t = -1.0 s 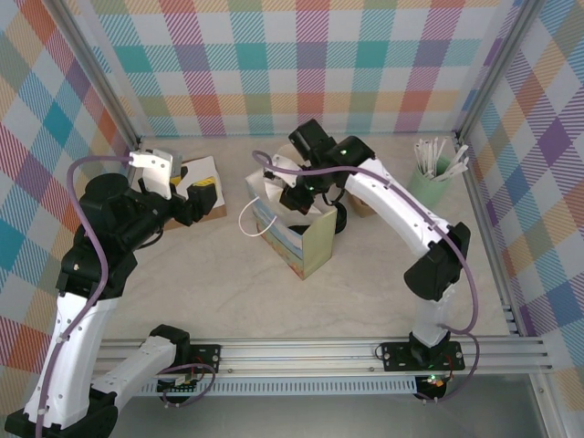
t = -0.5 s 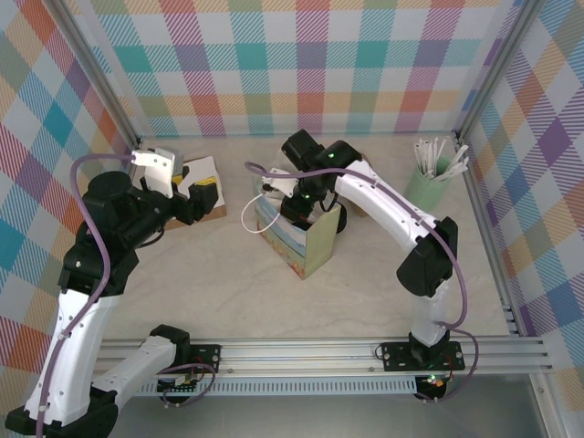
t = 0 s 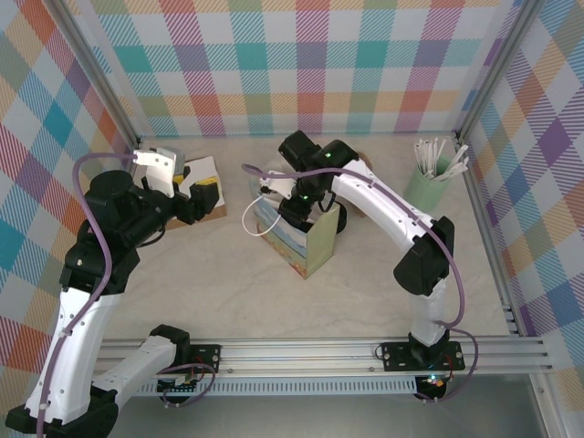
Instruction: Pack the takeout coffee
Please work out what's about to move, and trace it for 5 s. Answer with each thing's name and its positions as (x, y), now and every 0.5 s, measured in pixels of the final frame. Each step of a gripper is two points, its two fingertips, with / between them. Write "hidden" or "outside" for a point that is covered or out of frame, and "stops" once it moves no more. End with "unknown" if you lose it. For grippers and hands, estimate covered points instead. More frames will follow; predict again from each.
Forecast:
robot's left gripper: (191, 169)/(217, 179) (191, 169)/(217, 180) (189, 178)/(218, 185) (172, 198)/(208, 195) (166, 216)/(203, 208) (170, 217)/(206, 210) (173, 229)/(207, 222) (175, 227)/(209, 222) (181, 220)/(213, 218) (192, 219)/(222, 219) unknown
robot's right gripper: (283, 221)/(287, 214) (284, 217)/(290, 202) (291, 203)/(307, 177) (334, 191)/(367, 170) (378, 198)/(416, 191) (398, 209)/(434, 211) (398, 223)/(431, 227) (392, 211)/(423, 214) (385, 211)/(414, 211) (384, 211)/(413, 211) unknown

